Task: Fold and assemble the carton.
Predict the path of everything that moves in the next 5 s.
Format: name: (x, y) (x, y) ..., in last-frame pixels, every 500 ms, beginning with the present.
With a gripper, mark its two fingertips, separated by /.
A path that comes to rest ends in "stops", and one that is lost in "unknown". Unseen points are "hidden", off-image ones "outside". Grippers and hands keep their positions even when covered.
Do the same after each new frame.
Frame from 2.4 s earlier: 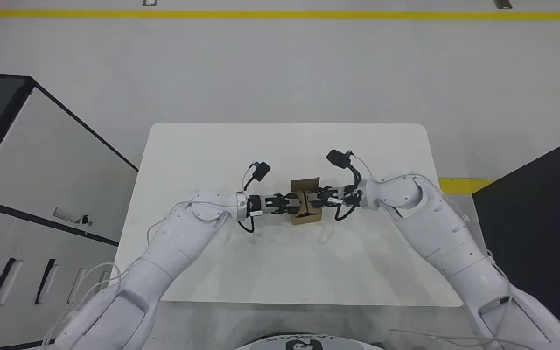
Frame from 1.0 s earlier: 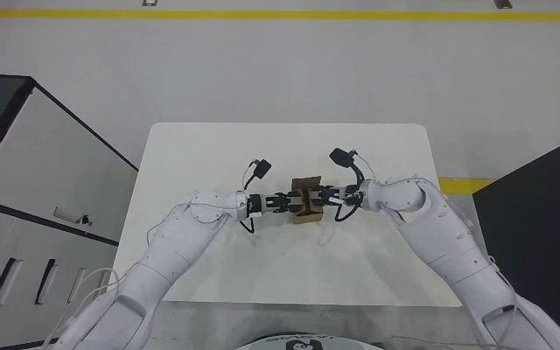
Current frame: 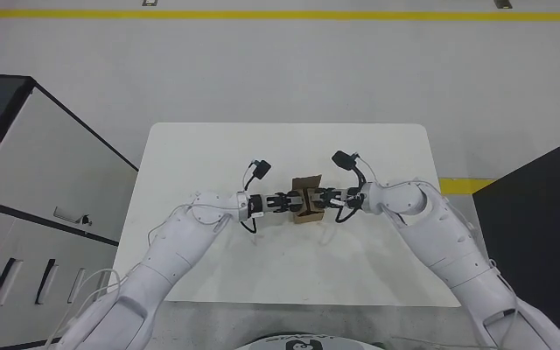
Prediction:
robot's left gripper: (303, 200)/(303, 200) (296, 201)/(298, 200) (287, 208)/(297, 205) (293, 224)/(303, 221) (297, 225)/(307, 220) (294, 211)/(303, 204) (291, 197)/(299, 189) (280, 197)/(288, 189) (288, 197)/(288, 196) stops
robot's right gripper: (313, 199)/(313, 199) (324, 185)/(329, 188) (336, 165)/(345, 180) (318, 147)/(327, 162) (303, 150)/(313, 167) (306, 156)/(314, 174) (312, 163)/(319, 182) (332, 160)/(336, 179) (337, 161)/(340, 179) (333, 162)/(342, 179) (331, 165)/(344, 182)

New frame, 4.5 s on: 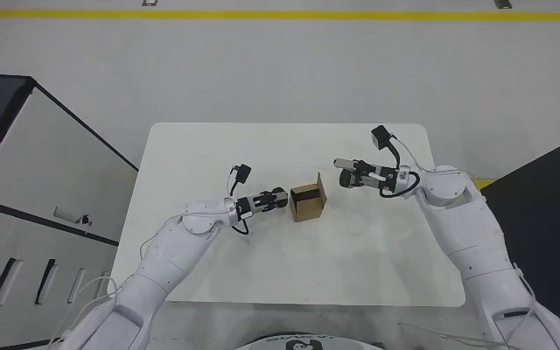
robot's right gripper: (333, 162)/(342, 179) (331, 165)/(344, 182) (331, 165)/(344, 182) (323, 174)/(351, 177) (336, 175)/(358, 180) (324, 184)/(336, 183) (316, 186)/(326, 183) (324, 183)/(332, 183) (322, 185)/(330, 184) (321, 187)/(323, 187) (316, 188)/(318, 187)

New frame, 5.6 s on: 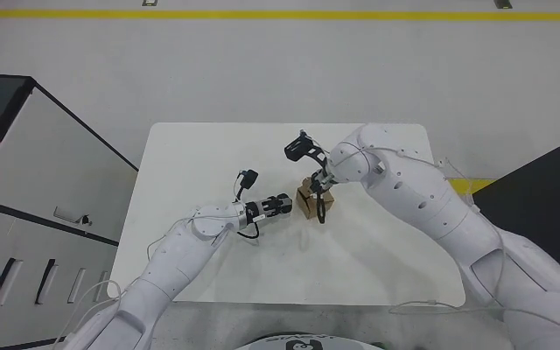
robot's right gripper: (312, 190)/(321, 182) (313, 193)/(321, 186) (310, 196)/(320, 186) (316, 192)/(316, 191) (313, 197)/(326, 184) (318, 193)/(322, 189) (318, 196)/(321, 193) (311, 196)/(320, 189) (318, 192)/(319, 192) stops

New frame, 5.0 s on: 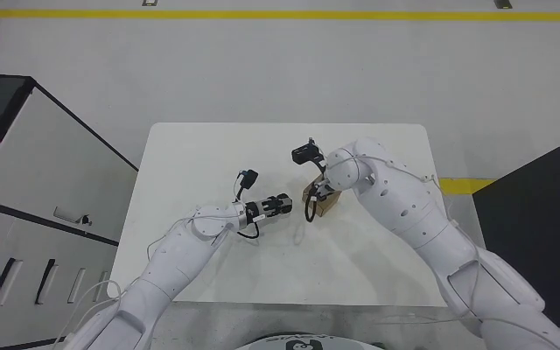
robot's left gripper: (292, 201)/(292, 201) (292, 201)/(292, 201) (292, 201)/(292, 201) (292, 201)/(292, 201) (292, 201)/(292, 201) (292, 201)/(292, 201) (292, 201)/(292, 201) (292, 201)/(293, 200) (288, 198)/(309, 200) (292, 191)/(316, 212) (295, 185)/(320, 218)
robot's right gripper: (317, 194)/(317, 194) (314, 192)/(314, 192) (312, 191)/(312, 191) (312, 194)/(312, 194) (313, 194)/(314, 194) (312, 194)/(312, 194) (316, 183)/(316, 183) (322, 170)/(333, 180) (368, 152)/(360, 177) stops

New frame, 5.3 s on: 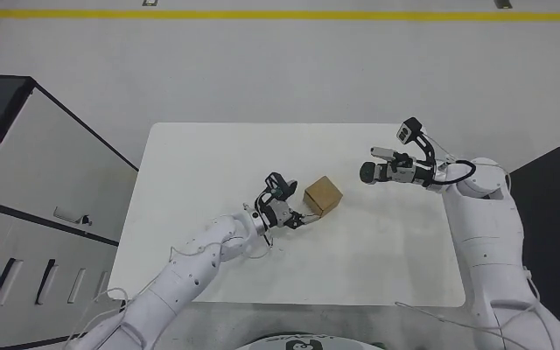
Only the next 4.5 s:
small brown cardboard carton: (323, 197) (323, 197) (323, 197) (323, 197) (323, 195) (322, 192) (321, 190) (321, 182) (318, 175) (318, 175)
robot's left gripper: (294, 182)/(321, 220) (292, 185)/(320, 219) (298, 183)/(328, 218) (300, 185)/(329, 219) (301, 184)/(330, 216) (309, 182)/(326, 200) (308, 183)/(321, 207) (309, 175)/(322, 202) (302, 158)/(310, 198) (302, 158)/(310, 197)

